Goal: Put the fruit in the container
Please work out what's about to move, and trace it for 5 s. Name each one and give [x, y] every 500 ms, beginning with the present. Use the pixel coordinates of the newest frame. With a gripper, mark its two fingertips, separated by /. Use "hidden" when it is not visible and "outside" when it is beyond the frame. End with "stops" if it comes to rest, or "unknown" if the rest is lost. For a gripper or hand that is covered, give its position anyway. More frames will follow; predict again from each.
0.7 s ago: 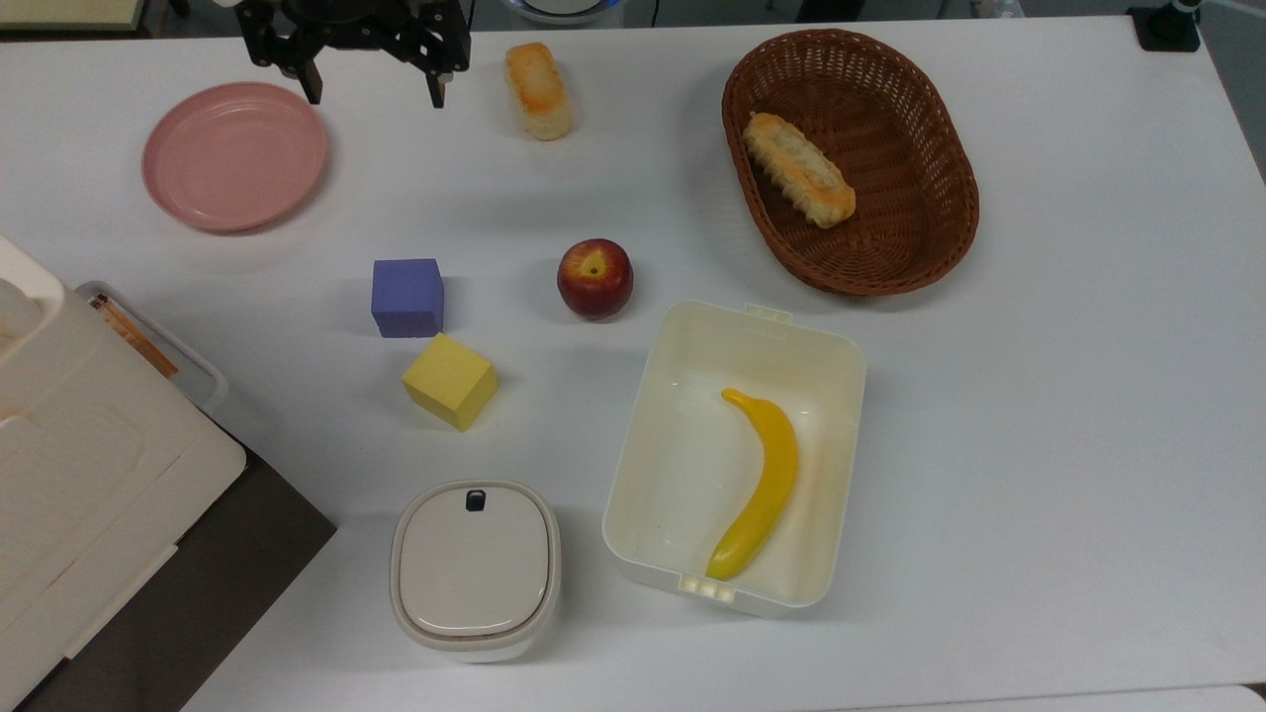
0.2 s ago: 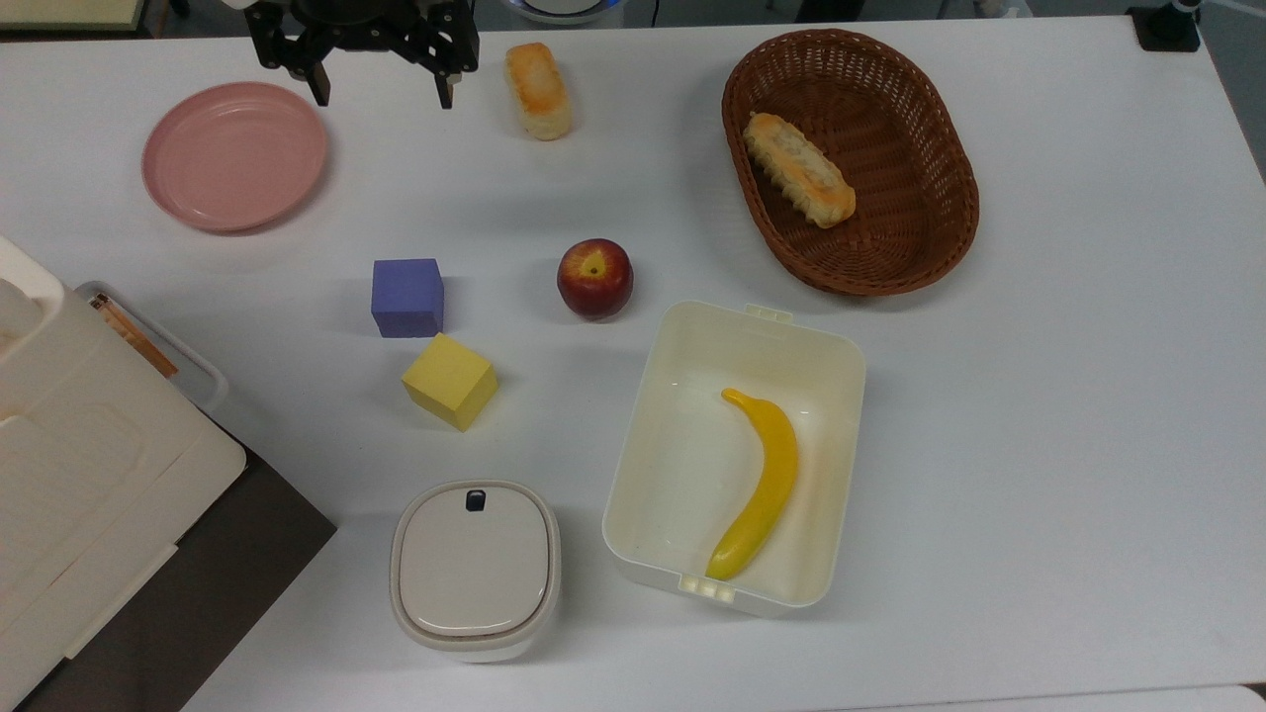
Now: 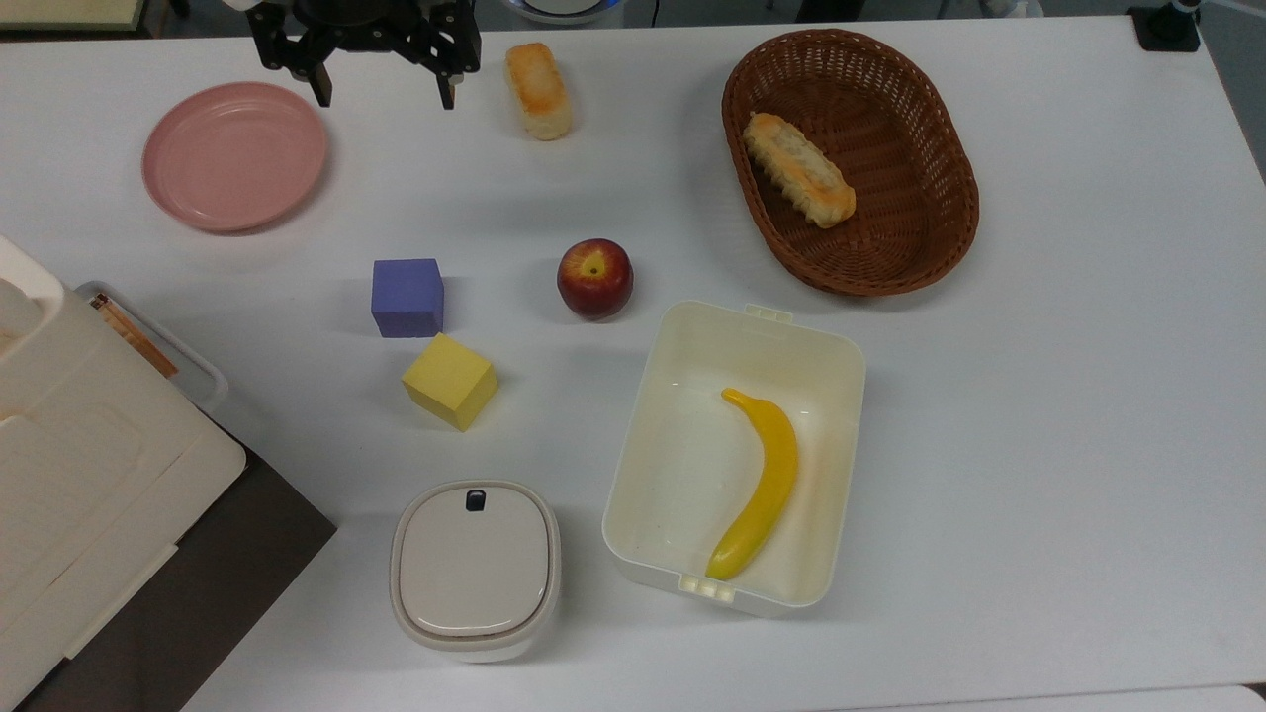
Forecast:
red apple: [595, 277] [595, 277] [595, 277] [595, 277] [595, 277] [595, 277] [595, 277] [594, 279] [607, 274] [705, 371] [766, 455]
gripper: [332, 96]/[443, 98] [362, 111]/[471, 107] [425, 144]/[526, 125] [494, 190]/[584, 163] [517, 213]/[603, 190] [547, 241]/[630, 226] [559, 255]/[635, 242] [558, 257]/[625, 247] [566, 245]/[646, 243] [666, 303]/[766, 320] [615, 287]/[724, 305]

